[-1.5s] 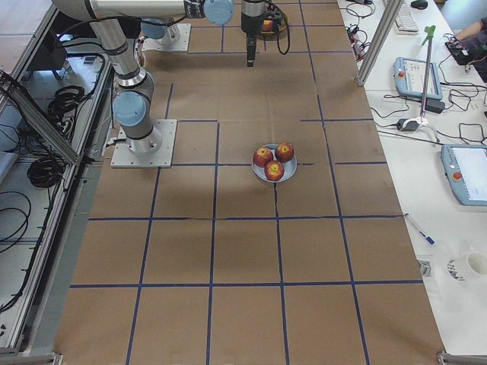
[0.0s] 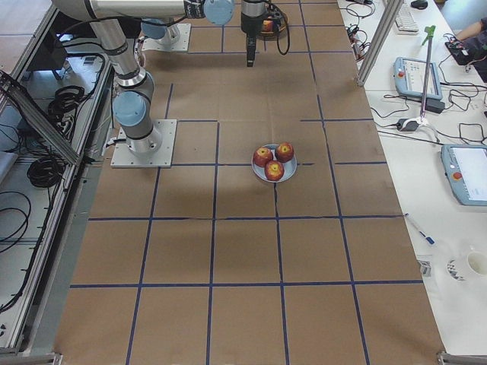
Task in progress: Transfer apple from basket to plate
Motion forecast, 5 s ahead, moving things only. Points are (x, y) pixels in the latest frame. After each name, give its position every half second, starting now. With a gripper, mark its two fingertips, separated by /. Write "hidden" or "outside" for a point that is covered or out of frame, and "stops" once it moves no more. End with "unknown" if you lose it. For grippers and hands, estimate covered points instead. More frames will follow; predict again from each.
robot's left gripper: outside outside outside outside/(270, 8) (272, 9)/(267, 17) (273, 19)/(267, 26) (272, 21)/(266, 28) (270, 25)/(264, 32) (269, 28)/(265, 33) (274, 26)/(272, 31) (272, 41)/(272, 46)

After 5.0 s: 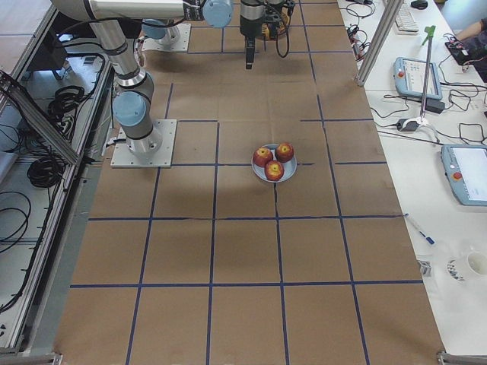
red-yellow apple: (269, 31) (268, 47) (268, 63) (267, 78) stops
robot's left gripper: (272, 41)/(272, 47) (268, 63)/(269, 69) (269, 77)/(270, 83) (268, 80)/(268, 87) (268, 80)/(268, 88) (267, 79)/(267, 88) (270, 70)/(270, 82) (276, 30)/(273, 42) outside outside outside
robot's right gripper: (249, 55)/(249, 69) (249, 54)/(249, 69) (249, 54)/(249, 69) (249, 54)/(249, 69) (249, 54)/(249, 69) (249, 54)/(249, 69) (249, 54)/(249, 69) (249, 54)/(249, 69) (252, 53)/(252, 68) (263, 47)/(263, 61) (270, 47)/(269, 60)

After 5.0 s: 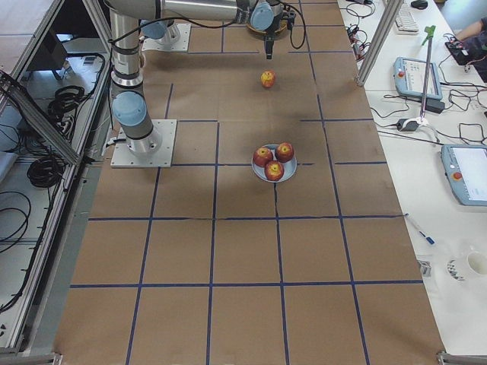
red-yellow apple: (268, 79) (268, 79) (268, 79) (268, 79) (269, 78) (274, 69) (282, 89) (279, 127) (274, 143) (274, 149) (276, 151)
robot's right gripper: (270, 47)/(269, 60) (272, 58)/(270, 70) (271, 71)/(270, 82) (271, 76)/(270, 87) (274, 77)/(273, 83) (281, 64)/(281, 71) (286, 87)/(288, 95) (282, 128)/(285, 137) (276, 144)/(278, 153) (277, 146)/(280, 156) (277, 147)/(280, 157)

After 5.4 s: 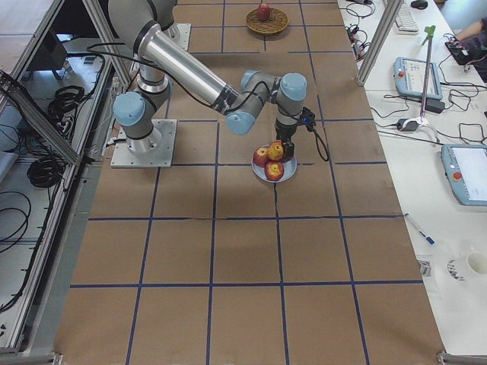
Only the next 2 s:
robot's right gripper: (279, 140)/(285, 158) (278, 112)/(284, 129) (259, 66)/(261, 82) (250, 52)/(251, 67) (251, 54)/(252, 69)

